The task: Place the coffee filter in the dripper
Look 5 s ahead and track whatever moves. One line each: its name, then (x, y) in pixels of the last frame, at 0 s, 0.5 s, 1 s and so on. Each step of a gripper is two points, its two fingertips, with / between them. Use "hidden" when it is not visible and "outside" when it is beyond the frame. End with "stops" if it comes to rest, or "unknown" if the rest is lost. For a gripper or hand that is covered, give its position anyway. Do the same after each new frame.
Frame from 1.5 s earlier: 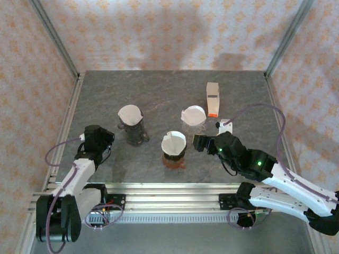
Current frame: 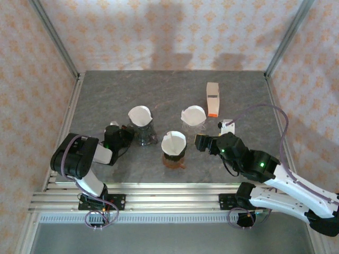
robot's left gripper: (135, 129)/(135, 129) (137, 128)/(137, 128) (115, 129)/(115, 129) (88, 130)/(104, 117) (85, 128)/(104, 120) (93, 123)/(112, 118) (97, 120)/(115, 116) stops
robot's right gripper: (199, 135)/(219, 135) (200, 136)/(219, 135) (205, 133)/(225, 134) (220, 121)/(242, 127) (222, 119)/(244, 126) (230, 118)/(251, 127) (233, 114)/(253, 122) (238, 120)/(256, 127) (233, 117)/(250, 123) stops

